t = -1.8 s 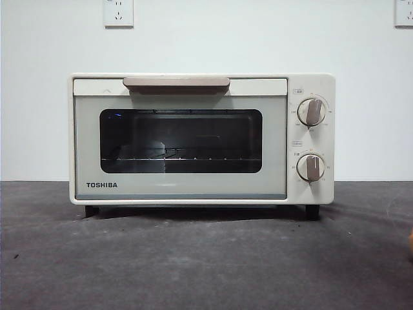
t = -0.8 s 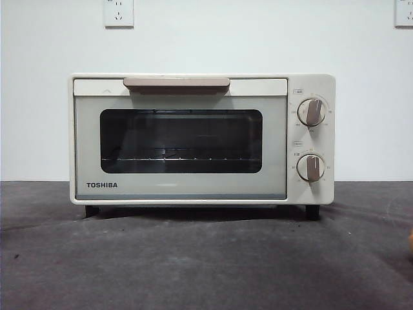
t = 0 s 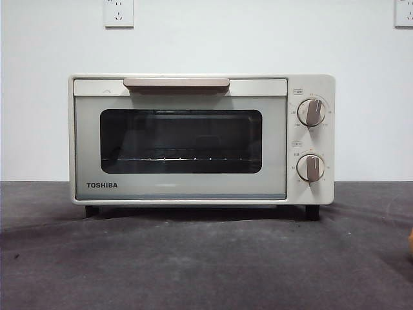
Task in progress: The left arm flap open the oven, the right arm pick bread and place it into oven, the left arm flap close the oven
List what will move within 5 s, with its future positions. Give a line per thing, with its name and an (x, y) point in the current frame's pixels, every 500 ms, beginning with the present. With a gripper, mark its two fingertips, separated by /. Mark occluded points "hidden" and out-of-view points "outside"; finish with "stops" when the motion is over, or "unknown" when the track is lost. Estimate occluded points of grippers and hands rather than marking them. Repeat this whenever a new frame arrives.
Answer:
golden bread roll: (412, 244) (412, 244) (412, 244) (412, 244) (412, 244) (411, 225) (407, 116) hidden hidden hidden hidden
left gripper: outside outside outside outside outside outside (47, 19)/(52, 14) (147, 56)/(153, 51) (175, 77)/(181, 73) (177, 84)/(184, 80) (178, 107)/(185, 101)

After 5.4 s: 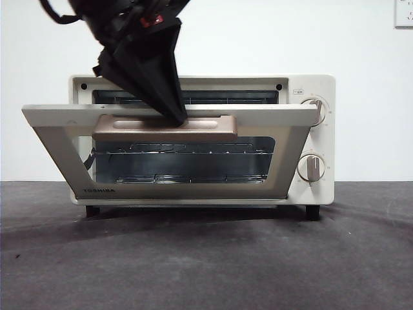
oven door with glass window: (176, 152) (173, 183) (173, 213) stops
golden bread roll: hidden hidden hidden (359, 17) (256, 85) (229, 116) (225, 130) (223, 140) (212, 148) stops
left gripper: (179, 126)/(187, 119) (162, 174)/(170, 167) (163, 180)/(173, 174) outside outside outside outside outside outside outside outside
right gripper: outside outside outside (298, 12)/(345, 22) (242, 64)/(273, 76) (223, 96)/(245, 107) (223, 114)/(241, 124) (219, 123)/(241, 135) (197, 114)/(244, 141) (188, 73)/(243, 109) (319, 25)/(387, 42)

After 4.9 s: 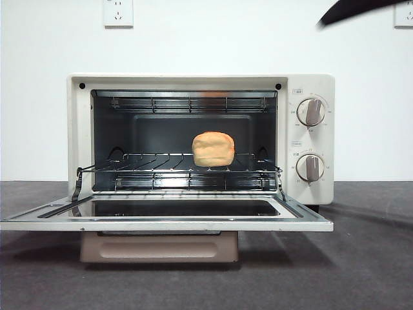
oven door with glass window: (173, 214) (173, 214) (173, 214) (173, 214) (173, 214) (173, 214) (173, 211) (173, 192) (177, 146) (180, 138) (180, 139)
golden bread roll: (214, 149) (214, 149) (214, 149) (214, 149) (214, 149) (214, 149) (214, 149) (214, 144) (214, 136) (214, 143) (214, 143)
left gripper: outside (20, 77)/(31, 71) (10, 158)/(17, 152) outside outside (0, 248)/(3, 245) (4, 246)/(11, 238) (22, 217)/(27, 211) (56, 134)/(60, 131) (68, 79)/(71, 75) (76, 28)/(78, 25)

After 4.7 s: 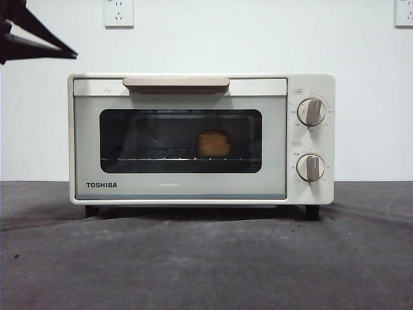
left gripper: (75, 58)/(78, 54) (76, 2)/(78, 0) outside outside outside outside outside outside outside outside outside

